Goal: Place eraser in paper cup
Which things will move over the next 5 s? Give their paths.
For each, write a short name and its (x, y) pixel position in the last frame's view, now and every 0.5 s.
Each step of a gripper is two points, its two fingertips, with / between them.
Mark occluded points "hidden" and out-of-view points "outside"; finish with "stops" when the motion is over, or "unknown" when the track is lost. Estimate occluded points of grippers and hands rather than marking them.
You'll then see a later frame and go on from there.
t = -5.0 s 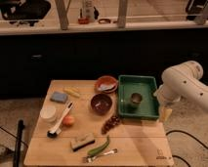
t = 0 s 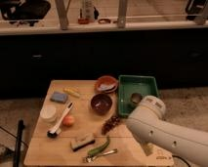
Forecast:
robot's right gripper: (148, 154)/(131, 127) (144, 157)/(126, 130) (138, 159)/(120, 133) (135, 161)/(117, 135) (131, 162)/(114, 137) (127, 163)/(110, 138) (123, 163)/(107, 138) (118, 162)/(102, 138) (113, 161)/(97, 138) (110, 161)/(95, 139) (108, 161)/(93, 139)

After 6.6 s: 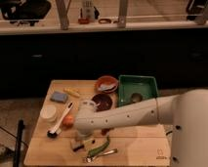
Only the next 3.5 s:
tan and black eraser: (83, 143) (82, 141) (81, 139) (80, 138) (79, 136) (78, 134) (77, 132) (76, 131)
robot's right gripper: (87, 150)/(79, 128) (86, 147)/(82, 136) (85, 141)/(84, 140) (83, 139)/(82, 138) (82, 137)/(81, 135) (80, 134)/(79, 132) (79, 131)/(78, 130) (77, 128)/(77, 127)

